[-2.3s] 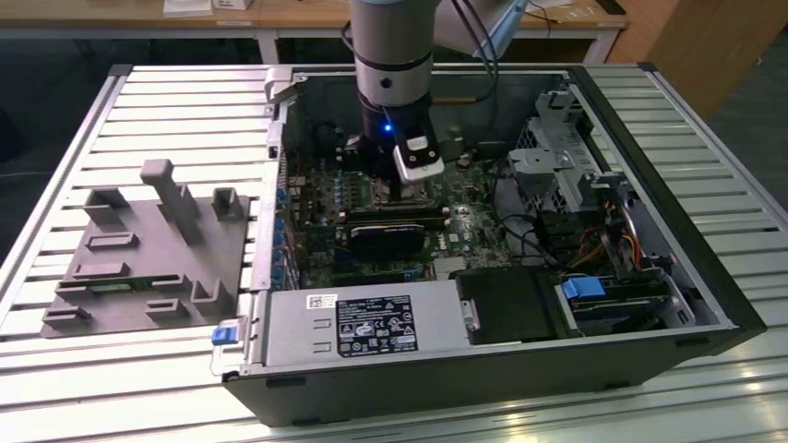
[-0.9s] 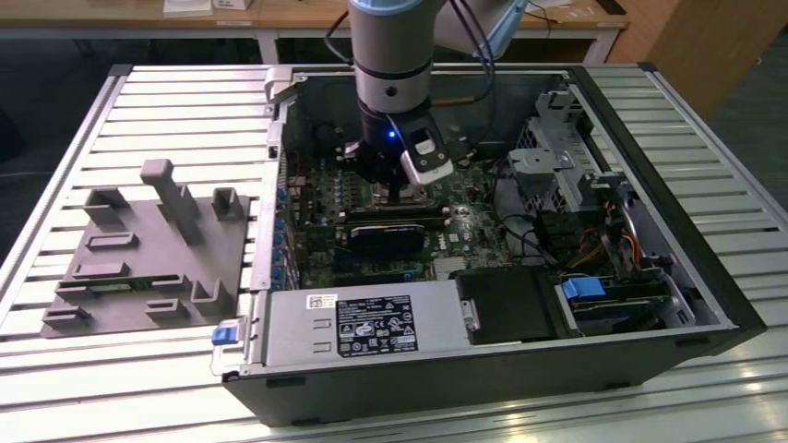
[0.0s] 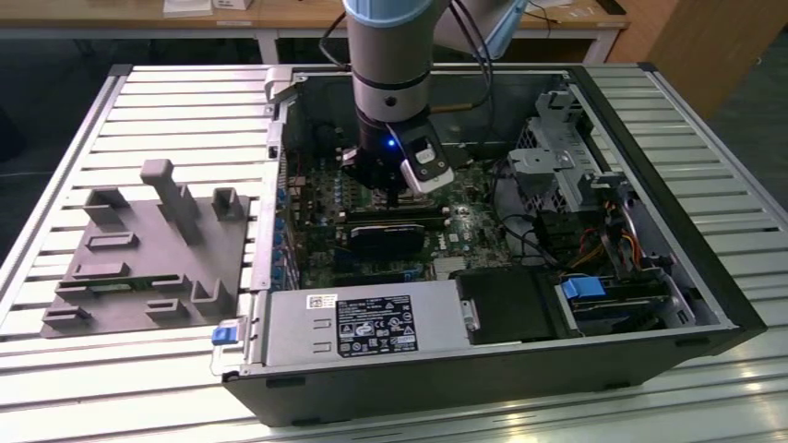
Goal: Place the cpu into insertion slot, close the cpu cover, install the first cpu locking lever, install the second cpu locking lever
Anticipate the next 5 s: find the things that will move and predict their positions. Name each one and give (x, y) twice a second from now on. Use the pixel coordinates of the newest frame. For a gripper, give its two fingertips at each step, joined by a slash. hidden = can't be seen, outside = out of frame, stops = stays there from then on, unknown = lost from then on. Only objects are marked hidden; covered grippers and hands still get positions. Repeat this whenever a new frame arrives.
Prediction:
gripper: (394, 206)/(393, 206) (391, 206)/(391, 206) (389, 208)/(389, 208) (387, 209)/(387, 209) (384, 210)/(384, 210) (382, 207)/(382, 207) (381, 210)/(381, 210) (379, 211)/(378, 211) stops

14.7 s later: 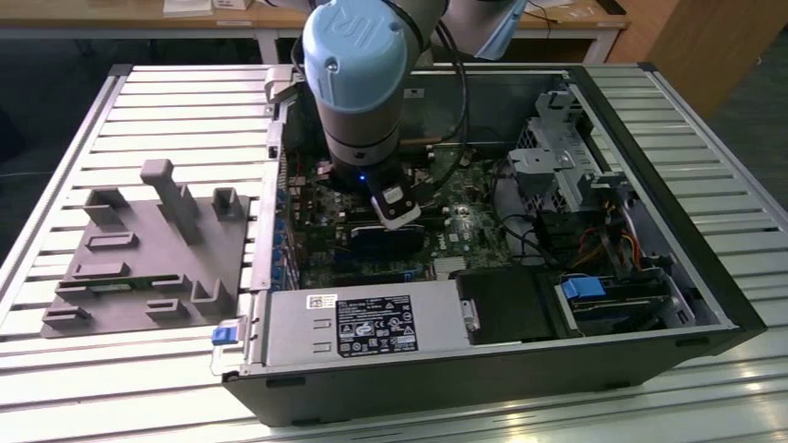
gripper: (370, 202)/(370, 202) (370, 202)/(370, 202) (370, 205)/(370, 205) (370, 205)/(370, 205) (370, 203)/(370, 203) (370, 199)/(370, 199) (371, 196)/(371, 196) (380, 195)/(380, 195) (391, 194)/(390, 194) (398, 193)/(398, 193) (399, 195)/(399, 195)

